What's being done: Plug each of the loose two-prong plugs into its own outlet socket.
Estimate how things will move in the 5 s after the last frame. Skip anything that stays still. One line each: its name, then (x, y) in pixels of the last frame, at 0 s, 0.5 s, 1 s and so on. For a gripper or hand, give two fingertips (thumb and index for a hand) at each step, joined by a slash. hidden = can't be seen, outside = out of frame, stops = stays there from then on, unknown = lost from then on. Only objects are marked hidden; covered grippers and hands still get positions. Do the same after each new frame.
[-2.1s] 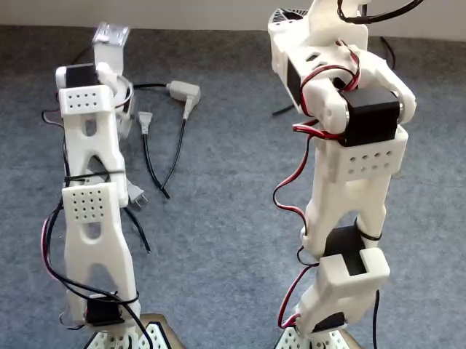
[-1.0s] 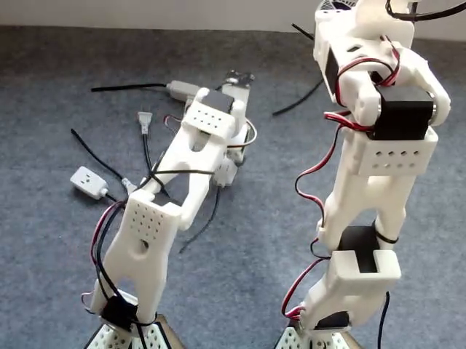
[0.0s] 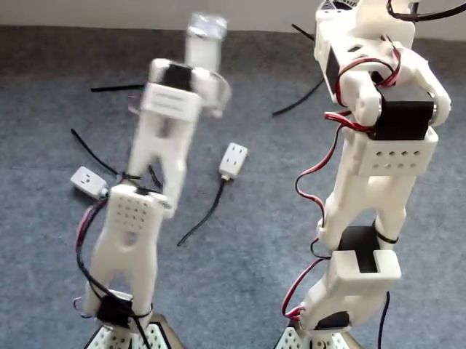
white two-prong plug: hidden (145, 121) (146, 123) (149, 125) (151, 126) hidden hidden (216, 25) (243, 35) (241, 51) (226, 71)
left gripper: (183, 110)/(214, 115) (131, 116)/(158, 112) (120, 121)/(144, 116) (136, 127)/(158, 124) (142, 127)/(158, 125) (132, 104)/(149, 104) (174, 79)/(189, 85) (198, 38)/(222, 46) (230, 31)/(258, 40) (227, 45)/(257, 56) (212, 64)/(242, 75)
right gripper: (323, 1)/(331, 1) (309, 2)/(317, 1) (304, 2)/(311, 1) (304, 2)/(311, 1) (304, 2)/(311, 1) (304, 2)/(311, 1) (331, 1)/(339, 0) (331, 1)/(338, 0) (327, 1)/(334, 0) (323, 1)/(330, 0) (323, 1)/(330, 0)

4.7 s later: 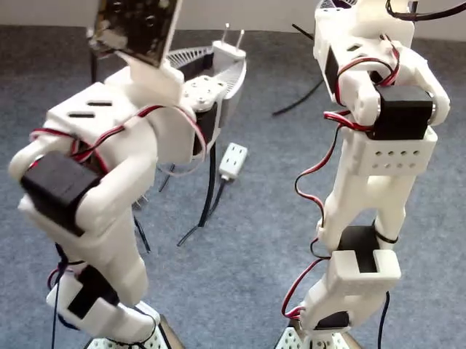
white two-prong plug: (227, 57) (220, 74) (197, 73) (196, 104) (206, 110) (215, 115) (200, 111) (201, 108) hidden hidden hidden
left gripper: (213, 49)/(245, 61) (206, 67)/(237, 77) (183, 69)/(215, 73) (183, 102)/(212, 104) (193, 105)/(221, 108) (203, 108)/(230, 113) (189, 106)/(216, 110) (190, 103)/(214, 108) (198, 120)/(218, 124) (216, 135)/(235, 140) (227, 139)/(246, 145)
right gripper: (323, 1)/(330, 0) (321, 1)/(329, 0) (302, 8)/(310, 7) (246, 36)/(254, 35) (234, 41)/(241, 39) (221, 45)/(228, 42) (245, 36)/(252, 33) (299, 19)/(306, 17) (300, 18)/(307, 17) (397, 21)/(404, 21) (455, 23)/(462, 23)

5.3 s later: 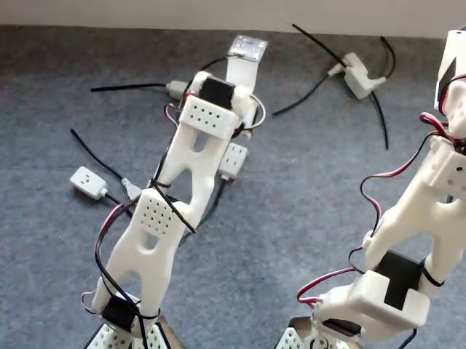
white outlet socket: (233, 161) (233, 163) (233, 164) (233, 165) (232, 165) (231, 166) (230, 166) (226, 164) hidden (199, 57) (189, 60)
left gripper: (227, 132)/(246, 137) (227, 139)/(246, 144) (227, 146)/(246, 151) (227, 151)/(245, 156) (226, 154)/(245, 159) (225, 153)/(244, 158) (224, 151)/(245, 157) (217, 159)/(239, 165) (210, 87)/(232, 90) (190, 59)/(212, 61) (120, 39)/(149, 40)
right gripper: outside outside outside outside outside outside outside outside (460, 27)/(465, 25) (457, 23)/(464, 21) (445, 19)/(452, 17)
human hand: outside outside outside outside outside outside outside outside (55, 347)/(125, 342) (55, 336)/(121, 296) outside

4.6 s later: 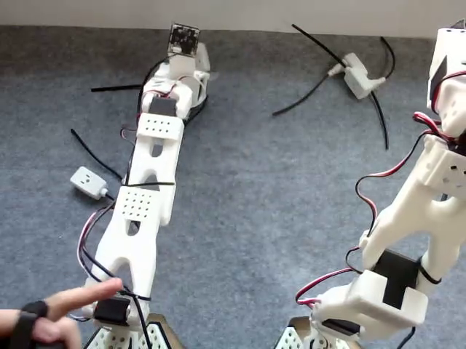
white outlet socket: (199, 57) (187, 61) (179, 63) stops
white outlet socket: (90, 182) (90, 182) (90, 182) (90, 182) (90, 182) (90, 182) (90, 182) (90, 182) (76, 201) (67, 221) (66, 224)
white two-prong plug: hidden hidden (134, 192) (134, 192) (134, 192) (134, 192) (134, 192) (134, 192) (127, 197) stops
left gripper: (186, 56)/(208, 58) (104, 35)/(135, 35) (64, 51)/(104, 54) (44, 76)/(85, 89) (57, 143)/(104, 144) (71, 179)/(117, 173) (76, 190)/(122, 182) (85, 173)/(131, 158) (61, 183)/(103, 163) (47, 205)/(90, 184) (46, 208)/(91, 187)
right gripper: (456, 22)/(463, 20) (442, 18)/(449, 16) (434, 15)/(441, 14) (434, 15)/(441, 14) (434, 15)/(441, 14) (413, 15)/(420, 14) (401, 15)/(408, 14) (394, 14)/(402, 13) (391, 14)/(399, 12) stops

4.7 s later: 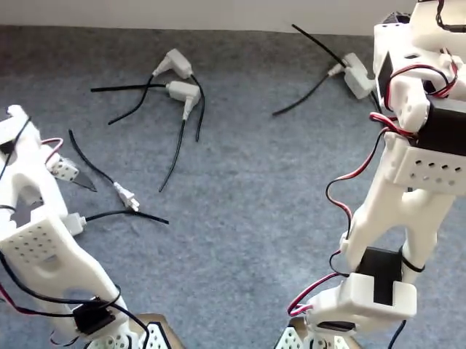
white outlet socket: (67, 226) (65, 222) (62, 218) (60, 214) (60, 214) (60, 214) (58, 211) (57, 209) (58, 205) (81, 182) (184, 153)
left gripper: (51, 212)/(97, 191) (43, 206)/(87, 185) (35, 201)/(77, 178) (26, 190)/(67, 171) (13, 161)/(58, 159) (27, 192)/(61, 213) (33, 203)/(61, 233) (38, 206)/(60, 232) (43, 204)/(60, 224) (65, 182)/(82, 200) (171, 149)/(188, 165)
right gripper: (391, 14)/(398, 12) (390, 14)/(398, 12) (390, 14)/(397, 12) (386, 15)/(394, 13) (371, 19)/(378, 17) stops

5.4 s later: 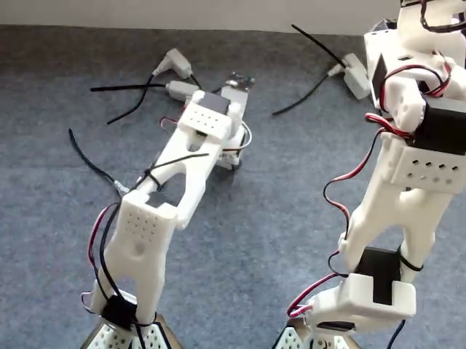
left gripper: (219, 154)/(237, 169) (226, 148)/(256, 160) (154, 101)/(199, 97) (88, 166)/(123, 156) (116, 197)/(143, 172) (117, 202)/(138, 177) (119, 207)/(134, 182) (121, 211)/(134, 196) (120, 211)/(134, 202) (109, 162)/(123, 155) (119, 116)/(139, 113)
right gripper: (380, 21)/(387, 20) (382, 21)/(390, 20) (363, 20)/(371, 18) (350, 19)/(358, 17) (344, 32)/(352, 30) stops

